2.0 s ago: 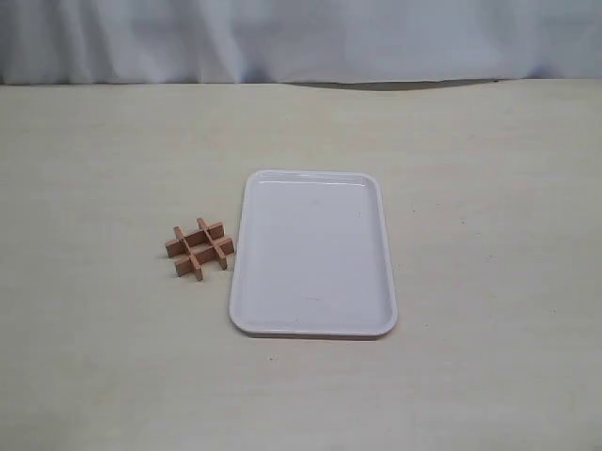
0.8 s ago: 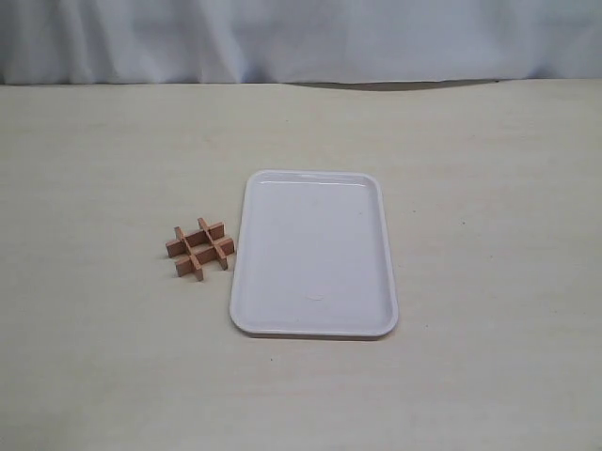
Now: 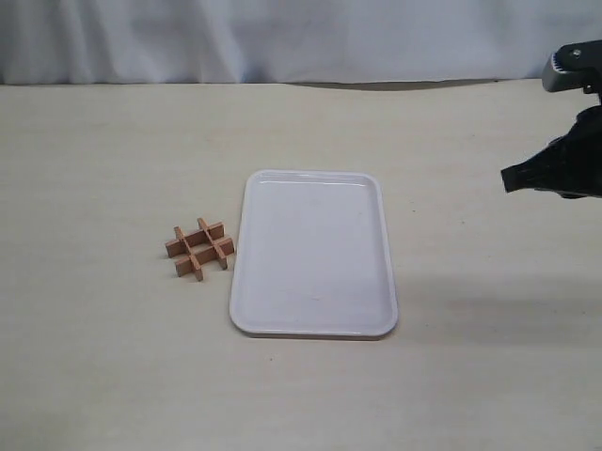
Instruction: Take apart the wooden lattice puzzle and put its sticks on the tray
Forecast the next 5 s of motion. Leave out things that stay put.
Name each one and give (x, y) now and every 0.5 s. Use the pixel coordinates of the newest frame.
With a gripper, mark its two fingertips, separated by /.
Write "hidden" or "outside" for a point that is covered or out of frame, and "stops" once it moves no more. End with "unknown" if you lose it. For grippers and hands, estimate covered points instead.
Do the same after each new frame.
notched wooden stick: (213, 243) (213, 243) (213, 243) hidden hidden (200, 247) (193, 210) (293, 201) hidden (311, 230) (311, 230)
notched wooden stick: (195, 240) (195, 240) (195, 240) (193, 241) (188, 244) (183, 247) stops
robot's right gripper: (537, 179)/(541, 178) (446, 189)/(449, 187) (233, 265)/(236, 262) (209, 266)/(236, 241) (210, 268)/(237, 245) (212, 264)/(221, 257) (207, 235)/(212, 232) (302, 211)/(307, 208) (346, 200)/(349, 196) (304, 242)/(325, 201) (202, 258)/(236, 217)

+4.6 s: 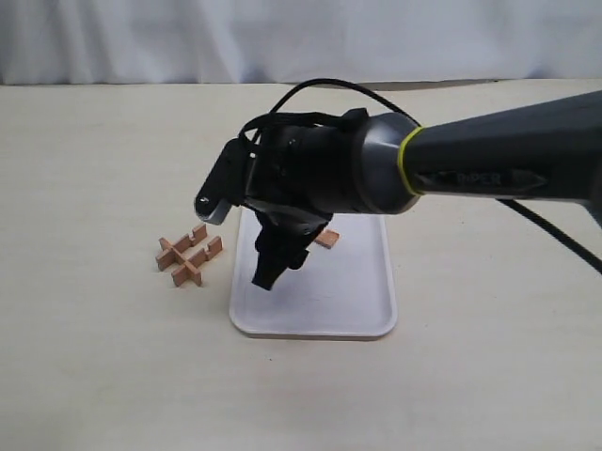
notched wooden stick: (181, 261) (181, 261) (181, 261) (181, 261) (183, 250) (200, 184) hidden (341, 222) hidden hidden hidden
robot's right gripper: (286, 248)/(307, 205) (189, 270)/(225, 230) (184, 308)/(218, 269) (196, 282)/(203, 273) (203, 272)/(207, 267) (267, 189)/(270, 184) (351, 191)/(355, 183) (331, 216)/(352, 172) (170, 251)/(233, 218) (166, 296)/(222, 256) (164, 289)/(211, 260)

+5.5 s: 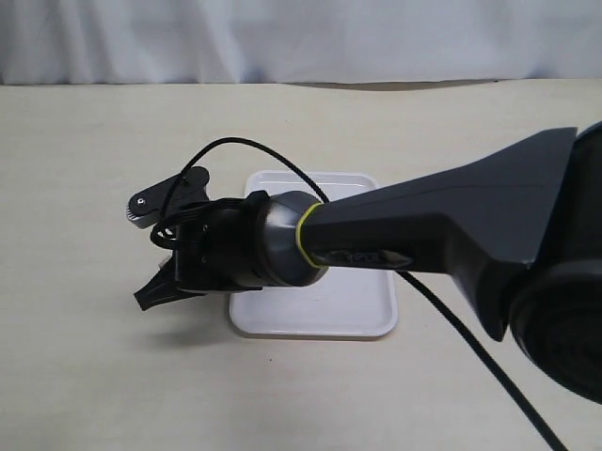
notched wooden stick: (182, 251) (182, 251) (182, 251) (182, 251) (182, 251) hidden hidden hidden hidden hidden (325, 209)
robot's right gripper: (203, 270)/(218, 261) (209, 232)/(224, 224) (246, 210)/(261, 201) (281, 261)/(306, 249) (186, 246)/(244, 215) (149, 266)/(209, 243) (184, 255)/(189, 253) (189, 191)/(194, 187) (315, 196)/(323, 190) (292, 209)/(329, 170) (312, 187)/(318, 181)

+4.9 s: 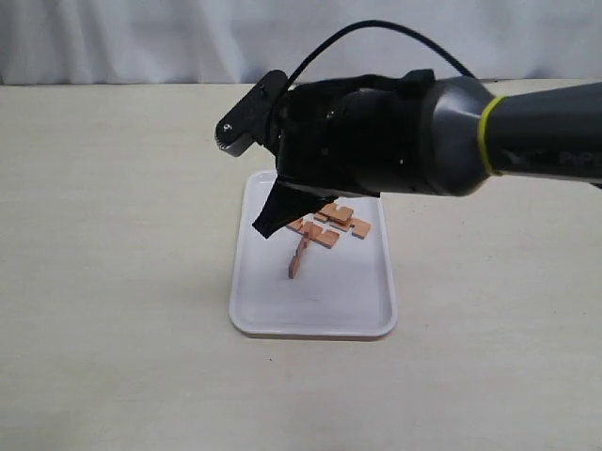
robot's right gripper: (307, 187)/(323, 171) (297, 259)/(300, 256) (503, 135)/(507, 134) outside outside outside outside outside outside outside outside

